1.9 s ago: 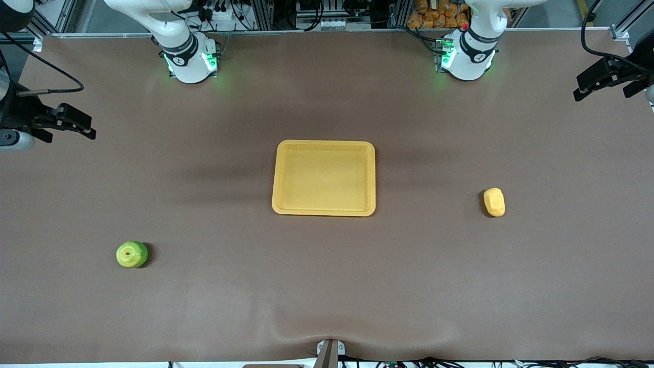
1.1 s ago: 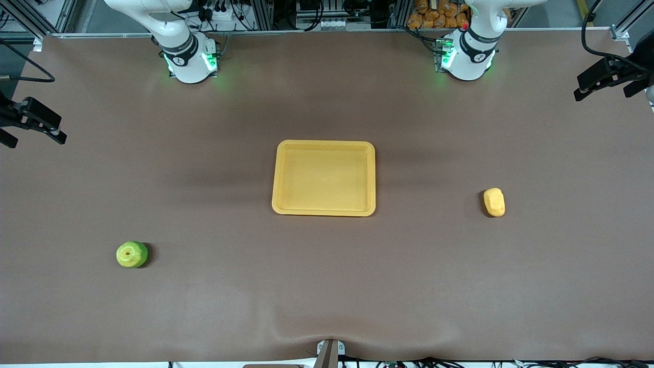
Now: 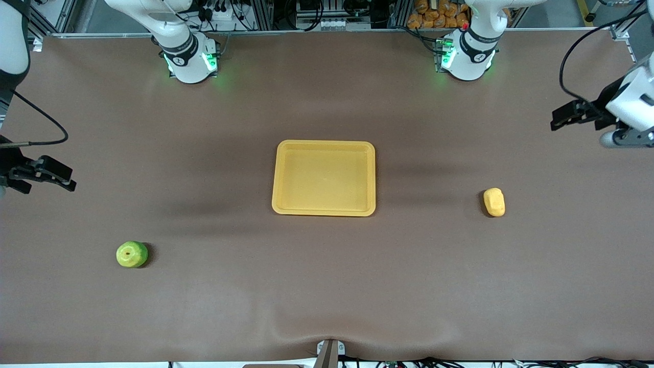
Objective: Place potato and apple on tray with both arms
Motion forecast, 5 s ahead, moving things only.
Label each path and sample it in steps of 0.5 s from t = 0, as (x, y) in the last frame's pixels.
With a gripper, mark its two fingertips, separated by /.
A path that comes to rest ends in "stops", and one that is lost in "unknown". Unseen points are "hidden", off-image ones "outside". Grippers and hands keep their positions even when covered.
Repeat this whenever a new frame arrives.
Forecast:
yellow potato: (495, 202) (495, 202) (495, 202) (495, 202) (495, 202) (495, 202) (495, 202) (495, 202) (495, 204) (489, 203) (477, 197)
robot's left gripper: (557, 129)/(599, 128) (536, 151)/(575, 151) (514, 170)/(548, 170) (498, 191)/(528, 189) (491, 200)/(519, 196) (491, 204)/(517, 200) (489, 205)/(515, 201) (489, 205)/(511, 202) (493, 207)/(507, 205) (487, 208)/(501, 207) (474, 198)/(490, 198)
robot's right gripper: (31, 190)/(73, 187) (39, 206)/(80, 203) (52, 223)/(90, 221) (67, 242)/(104, 240) (80, 254)/(115, 252) (98, 257)/(129, 256) (99, 258)/(129, 257) (104, 254)/(133, 255) (112, 253)/(140, 254) (118, 252)/(145, 253) (121, 256)/(145, 257)

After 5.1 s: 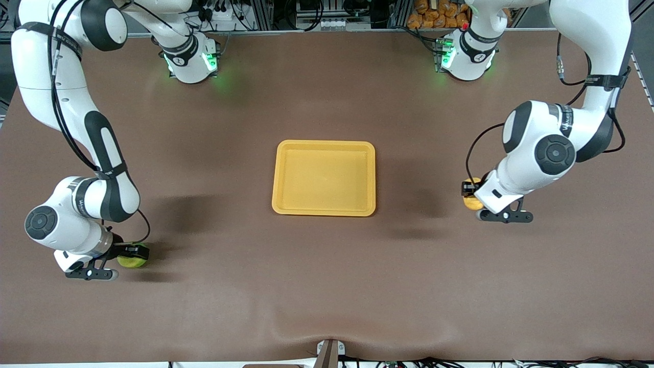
green apple: (132, 255) (131, 246) (132, 243) (140, 236) (129, 222) (132, 201) (160, 189) (195, 184) (224, 181) (256, 182) (274, 184)
yellow potato: (473, 195) (449, 193) hidden hidden hidden hidden hidden (361, 174) stops
robot's left gripper: (469, 197)/(485, 198) (443, 195)/(459, 196) (400, 187)/(416, 188) (365, 180)/(380, 180) (357, 177)/(371, 178) (355, 176)/(368, 176) (352, 179)/(376, 179) (366, 186)/(396, 182) (417, 178)/(452, 171) (469, 161)/(507, 150) (513, 145)/(556, 138)
robot's right gripper: (121, 255)/(145, 256) (121, 246)/(144, 247) (120, 245)/(144, 246) (130, 236)/(154, 236) (118, 223)/(144, 222) (121, 202)/(148, 200) (146, 190)/(175, 188) (184, 184)/(212, 184) (208, 182)/(235, 183) (241, 180)/(268, 180) (265, 185)/(289, 186)

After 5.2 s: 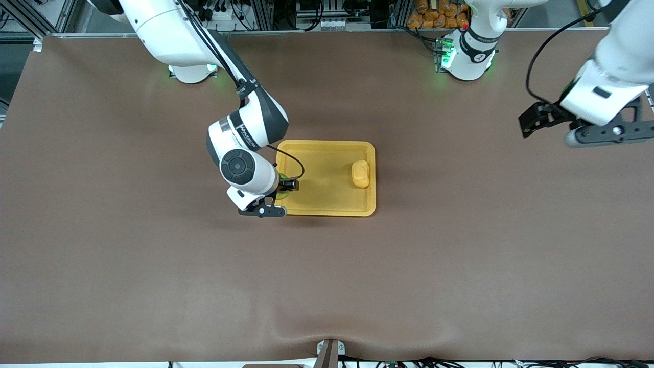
green apple: (280, 185) hidden hidden hidden hidden (294, 163) stops
robot's left gripper: (530, 136)/(575, 131) (555, 113)/(601, 112) (567, 104)/(613, 104) (565, 102)/(613, 102) (559, 102)/(605, 103) (560, 102)/(606, 103) (561, 100)/(607, 102) (561, 100)/(607, 101) (562, 99)/(608, 100) (561, 97)/(608, 98) (563, 94)/(609, 95)
robot's right gripper: (266, 186)/(290, 187) (269, 181)/(293, 182) (275, 174)/(298, 175) (282, 165)/(304, 167) (278, 168)/(304, 171) (272, 176)/(299, 179) (249, 180)/(279, 185) (229, 180)/(260, 186) (201, 188)/(234, 194) (161, 197)/(196, 201) (118, 201)/(155, 203)

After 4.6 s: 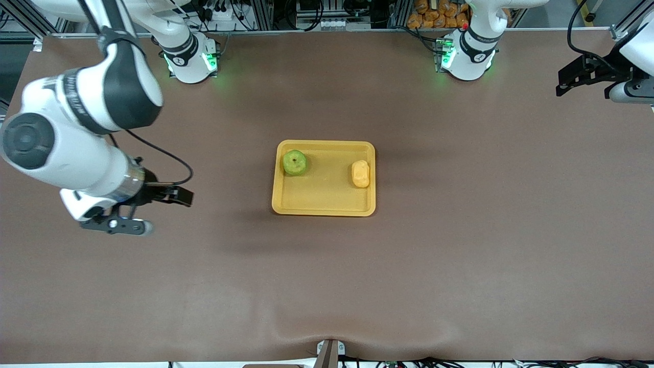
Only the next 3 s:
robot's right gripper: (153, 198)/(188, 202) (112, 202)/(149, 203) (77, 205)/(115, 202) (56, 197)/(96, 193) (48, 172)/(89, 168) (46, 152)/(88, 147) (46, 142)/(88, 138)

